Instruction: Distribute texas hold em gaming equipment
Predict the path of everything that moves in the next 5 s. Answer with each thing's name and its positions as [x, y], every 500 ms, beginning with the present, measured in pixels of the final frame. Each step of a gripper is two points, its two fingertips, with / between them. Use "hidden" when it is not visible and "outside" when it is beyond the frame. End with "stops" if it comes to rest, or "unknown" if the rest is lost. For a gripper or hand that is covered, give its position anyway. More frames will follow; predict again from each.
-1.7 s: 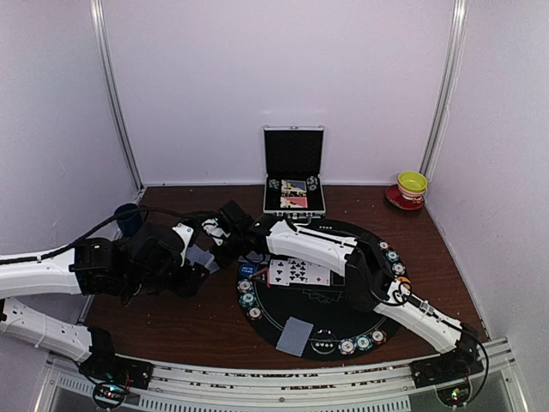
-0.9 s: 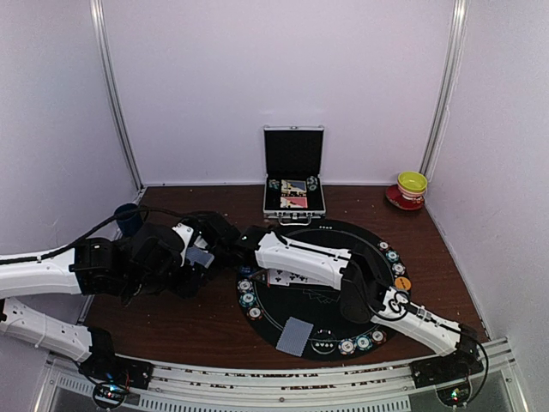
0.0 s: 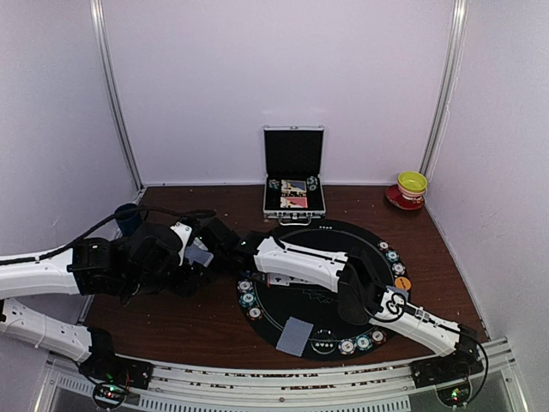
blue-backed playing card: [202, 259] [202, 259] [203, 259] [205, 260] [206, 260] [205, 260] [204, 259] [204, 259] [204, 259] [208, 258] [213, 257]
right gripper: [208, 257]/[208, 271] [208, 259]/[209, 269] [207, 257]/[210, 265] [202, 247]/[212, 258] [199, 242]/[213, 256] [201, 248]/[211, 262] [204, 255]/[209, 269] [205, 259]/[208, 270] [206, 261]/[208, 269] [207, 251]/[212, 263] [210, 238]/[220, 255]

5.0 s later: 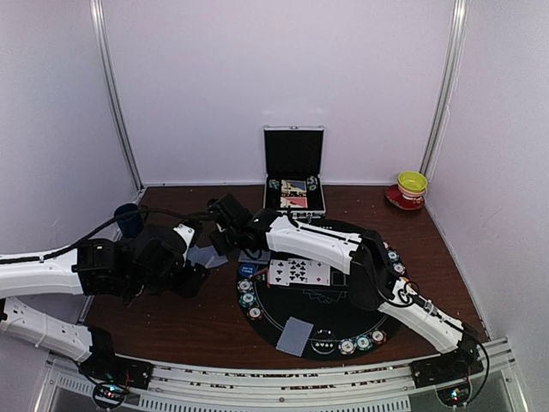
blue-backed playing card: [214, 257] [214, 257] [214, 257] [214, 257] [214, 257] [214, 257] [214, 257] hidden hidden [248, 240] [248, 240]
right gripper: [212, 237]/[221, 254] [208, 238]/[219, 254] [203, 241]/[217, 256] [206, 247]/[217, 263] [211, 252]/[217, 267] [214, 256]/[217, 266] [216, 258]/[219, 264] [220, 252]/[224, 260] [230, 241]/[236, 252] [246, 229]/[254, 243] [249, 209]/[251, 224]

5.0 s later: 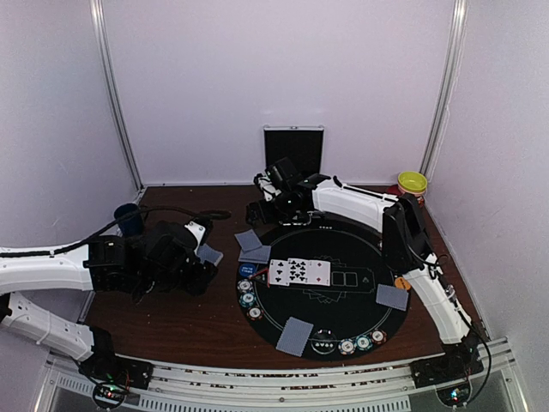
right gripper: [249, 209]/[250, 224] [250, 219]/[249, 234] [249, 227]/[248, 241] [244, 229]/[244, 243] [244, 231]/[245, 243] [246, 232]/[248, 243] [241, 232]/[245, 246] [230, 241]/[236, 255] [221, 249]/[228, 265] stops

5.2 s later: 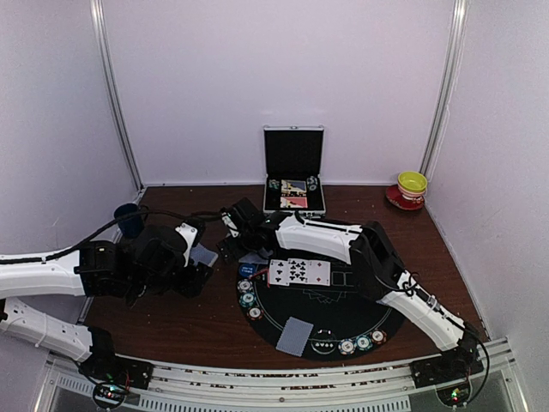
blue-backed playing card: [238, 244] [238, 241] hidden hidden [245, 227] stops
right gripper: [220, 246]/[227, 262] [222, 245]/[229, 257] [223, 243]/[230, 253] [232, 236]/[240, 249] [238, 229]/[247, 244] [237, 223]/[244, 238] [234, 221]/[240, 237] [231, 223]/[235, 239] [232, 228]/[236, 245] [234, 229]/[238, 246] [234, 229]/[240, 247]

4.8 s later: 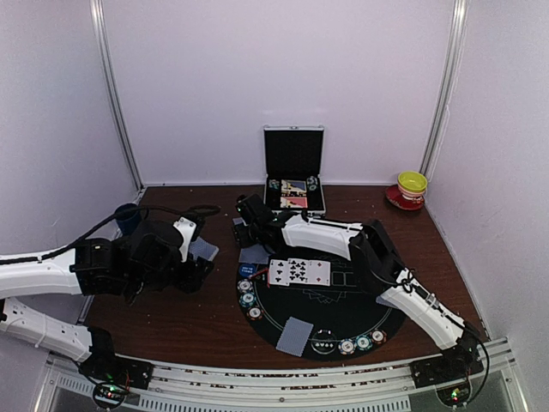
blue-backed card deck: [203, 250] [202, 250] [202, 250] [204, 252] [212, 254] [224, 256] [218, 249] [213, 246] stops
left gripper: [211, 264]/[200, 243] [210, 264]/[199, 243] [210, 264]/[199, 243] [212, 266]/[201, 245] [219, 267]/[209, 247] [228, 269]/[221, 249] [223, 258]/[224, 239] [219, 254]/[225, 235] [223, 249]/[228, 230] [234, 231]/[238, 214] [245, 213]/[247, 198]
right gripper: [234, 229]/[239, 246] [235, 230]/[241, 248] [235, 229]/[241, 247] [238, 224]/[243, 242] [242, 216]/[249, 232] [247, 205]/[258, 214] [280, 216]/[300, 223] [305, 224]/[330, 232] [311, 226]/[337, 234] stops

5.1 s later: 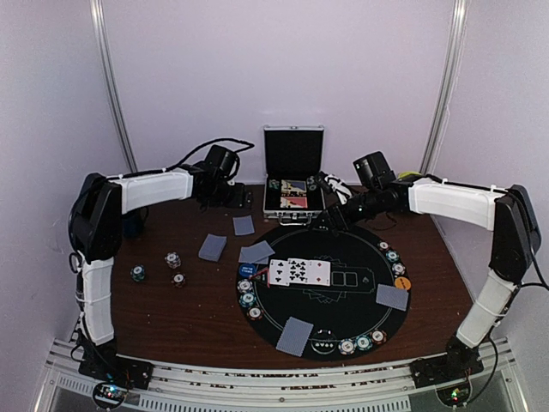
left gripper: [248, 208]/[250, 193] [253, 220]/[253, 204] [256, 227]/[256, 210] [258, 226]/[260, 212] [256, 227]/[259, 219] [256, 230]/[257, 226] [256, 231]/[258, 227] [254, 235]/[256, 231] [257, 237]/[259, 232] [267, 239]/[269, 235] [291, 252]/[293, 248]
right gripper: [311, 226]/[337, 234] [312, 226]/[338, 234] [312, 226]/[338, 234] [312, 226]/[338, 234] [313, 224]/[339, 233] [313, 224]/[340, 233] [313, 224]/[340, 233] [313, 224]/[340, 233] [313, 224]/[340, 233] [314, 223]/[340, 232] [326, 216]/[350, 226]

